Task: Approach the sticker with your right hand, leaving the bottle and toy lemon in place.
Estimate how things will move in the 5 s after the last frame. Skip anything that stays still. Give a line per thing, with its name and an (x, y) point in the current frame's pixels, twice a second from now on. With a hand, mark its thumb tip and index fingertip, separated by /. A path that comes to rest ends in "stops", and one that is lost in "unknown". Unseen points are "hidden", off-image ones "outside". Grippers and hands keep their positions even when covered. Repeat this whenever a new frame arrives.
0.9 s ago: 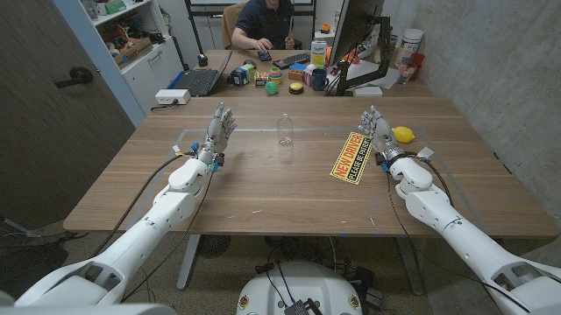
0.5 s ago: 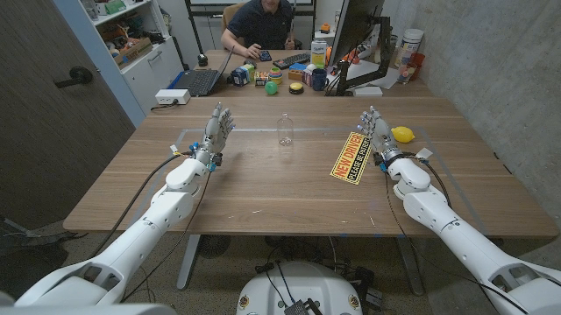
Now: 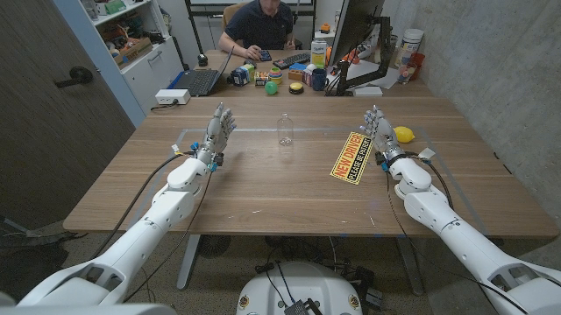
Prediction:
right robot hand: (375, 106)/(367, 111) (382, 98)/(379, 103) (380, 96)/(380, 91) (365, 96)/(366, 92) (357, 97)/(358, 91) (345, 99)/(351, 87) (336, 106)/(344, 91) (329, 114)/(337, 101) (326, 124)/(334, 111) (329, 132)/(337, 122) (335, 144)/(341, 129)

